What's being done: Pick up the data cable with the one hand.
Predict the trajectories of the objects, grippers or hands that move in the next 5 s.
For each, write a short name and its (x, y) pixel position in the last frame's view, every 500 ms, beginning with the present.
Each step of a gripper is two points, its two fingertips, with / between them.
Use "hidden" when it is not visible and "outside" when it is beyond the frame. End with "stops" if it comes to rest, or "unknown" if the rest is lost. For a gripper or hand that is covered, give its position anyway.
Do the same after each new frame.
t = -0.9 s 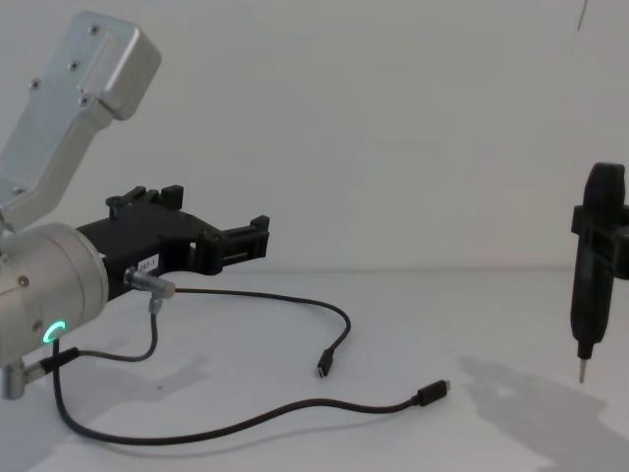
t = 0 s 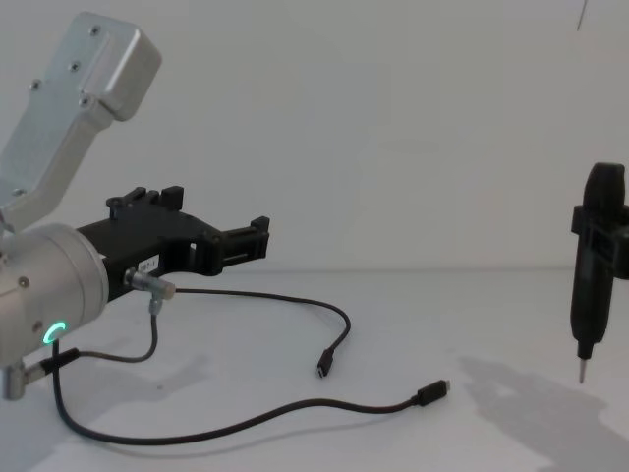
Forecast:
black data cable: (212, 360) (212, 360) (212, 360) (212, 360) (212, 360) (212, 360) (212, 360) (212, 360) (210, 357) (205, 354) (211, 339)
black electric screwdriver: (596, 262) (596, 262) (596, 262) (596, 262) (596, 262) (596, 262) (596, 262) (596, 262) (596, 262) (596, 262) (577, 208)
left gripper: (261, 232)/(174, 198) (273, 241)/(189, 204) (282, 259)/(203, 217) (281, 307)/(218, 257) (275, 360)/(225, 310) (292, 392)/(244, 341) (308, 415)/(260, 363) (317, 420)/(276, 374) (311, 411)/(289, 384) (300, 402)/(290, 390) (306, 361)/(299, 353)
right gripper: (579, 220)/(609, 216) (579, 220)/(609, 216) (579, 220)/(609, 216) (579, 220)/(609, 216) (579, 220)/(609, 216) (579, 220)/(609, 216) (579, 220)/(609, 216) (579, 220)/(609, 216) (579, 220)/(609, 216) (579, 220)/(609, 216) (564, 166)/(594, 164)

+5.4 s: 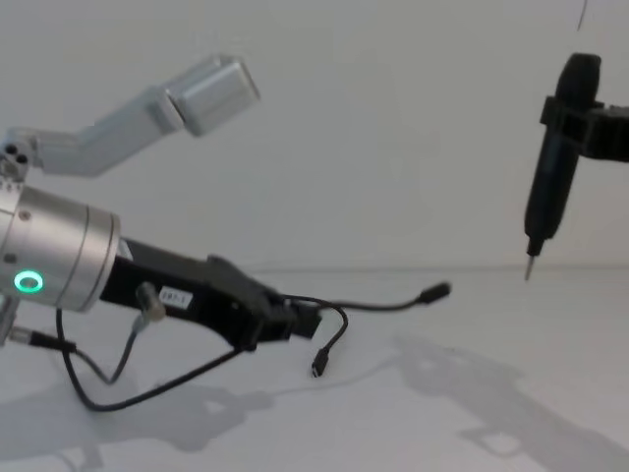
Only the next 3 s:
black data cable: (218, 324) (225, 307) (230, 292) stops
black electric screwdriver: (559, 155) (541, 114) (524, 76) (513, 56) (509, 57) (509, 62) (507, 64)
left gripper: (314, 323)/(308, 315) (319, 283)/(313, 275) (324, 250)/(317, 242) (324, 244)/(317, 235) stops
right gripper: (548, 111)/(578, 112) (531, 69)/(560, 72) (516, 30)/(543, 34) (505, 8)/(532, 14) (500, 10)/(527, 16) (500, 16)/(527, 21) (497, 18)/(525, 23)

